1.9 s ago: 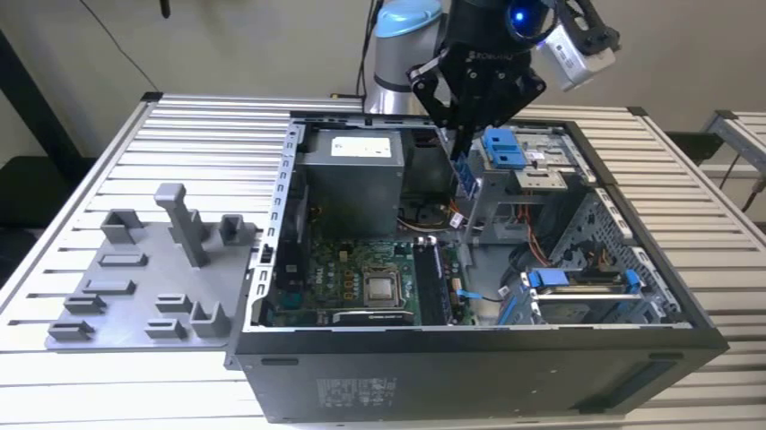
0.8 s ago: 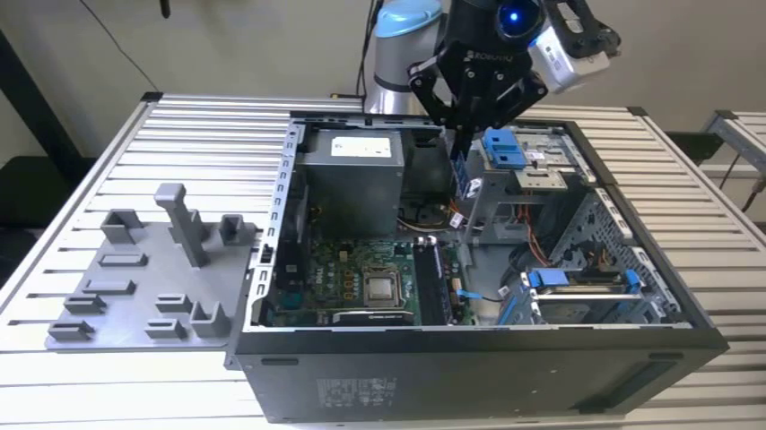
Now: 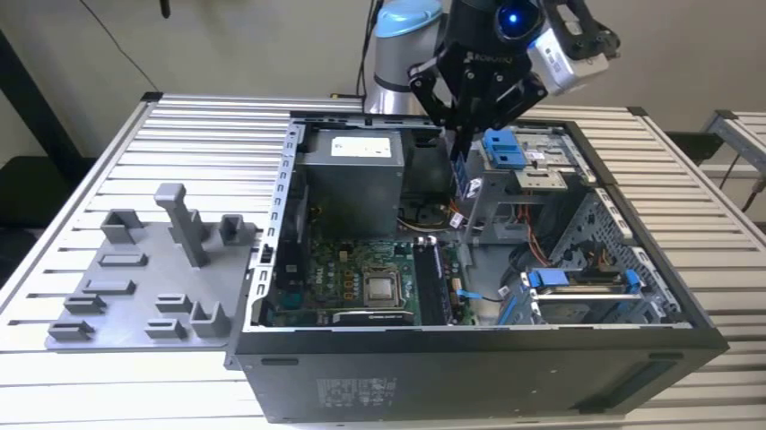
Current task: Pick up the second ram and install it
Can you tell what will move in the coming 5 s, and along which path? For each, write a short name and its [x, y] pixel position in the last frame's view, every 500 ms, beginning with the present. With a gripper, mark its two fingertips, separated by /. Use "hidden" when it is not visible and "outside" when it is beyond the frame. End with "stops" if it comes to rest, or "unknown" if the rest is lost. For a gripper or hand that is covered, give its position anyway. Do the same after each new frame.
blue RAM stick: [457, 167] [458, 170] [458, 173] [459, 176] [460, 178] [460, 179] [459, 182] [459, 186] [458, 190] stops
gripper: [458, 155]/[454, 155] [458, 157]/[454, 157] [458, 160]/[454, 159] [459, 161]/[455, 161] [459, 163]/[455, 163] [459, 163]/[455, 163] [458, 165]/[455, 165] [458, 168]/[454, 168] [457, 172]/[453, 171] stops

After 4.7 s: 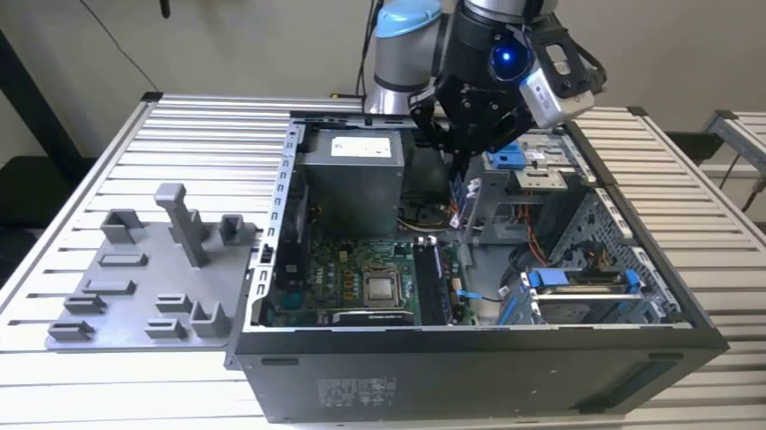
blue RAM stick: [457, 193] [457, 194] [457, 195] [456, 197] [456, 199] [455, 201] [453, 205] [453, 210] [452, 215] [451, 219] [451, 221]
gripper: [456, 176]/[452, 176] [456, 176]/[452, 176] [456, 177]/[452, 176] [455, 178]/[452, 178] [455, 180]/[451, 180] [454, 182]/[451, 182] [453, 186]/[450, 186] [452, 191]/[449, 191] [451, 196]/[448, 196] stops

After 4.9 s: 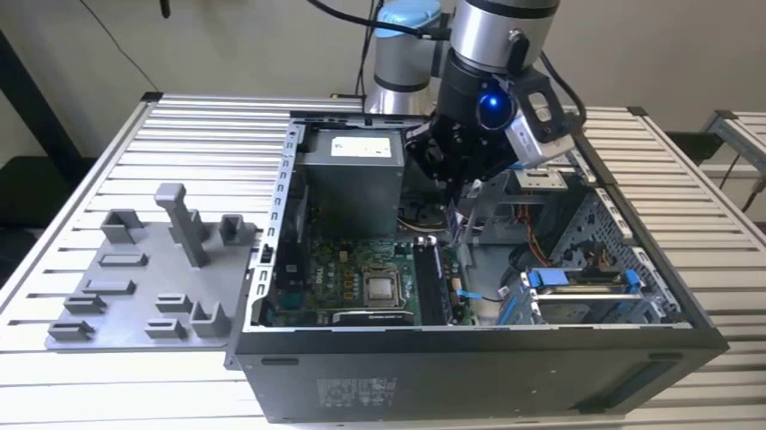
blue RAM stick: [451, 221] [450, 223] [449, 226] [448, 230] [448, 233] [447, 236] [446, 238] [446, 240] stops
gripper: [450, 200]/[447, 200] [450, 202]/[446, 202] [449, 204]/[446, 204] [449, 208]/[445, 208] [448, 211]/[445, 211] [448, 214]/[444, 214] [447, 216]/[444, 216] stops

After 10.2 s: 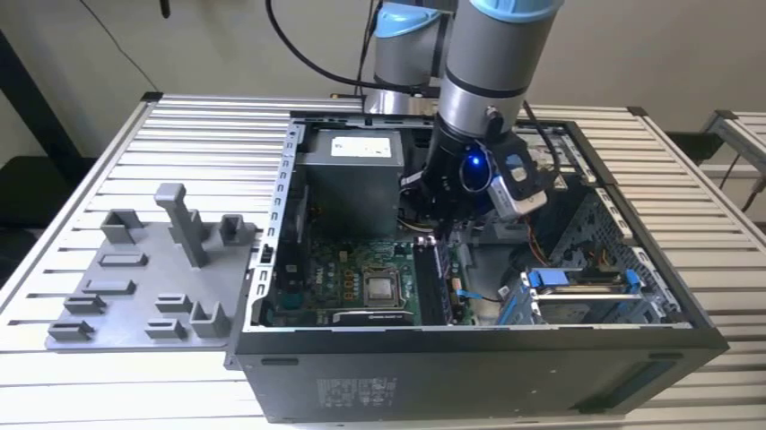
blue RAM stick: [440, 258] [440, 262] [439, 266] [439, 269] [437, 274] [433, 279] [431, 284] [432, 288] [432, 293] stops
gripper: [442, 235]/[439, 235] [442, 237]/[439, 237] [441, 239]/[438, 239] [441, 244]/[438, 244] [438, 253]/[435, 253] [433, 258]/[430, 258] [431, 262]/[428, 262] [432, 270]/[429, 270] [431, 274]/[428, 274] stops

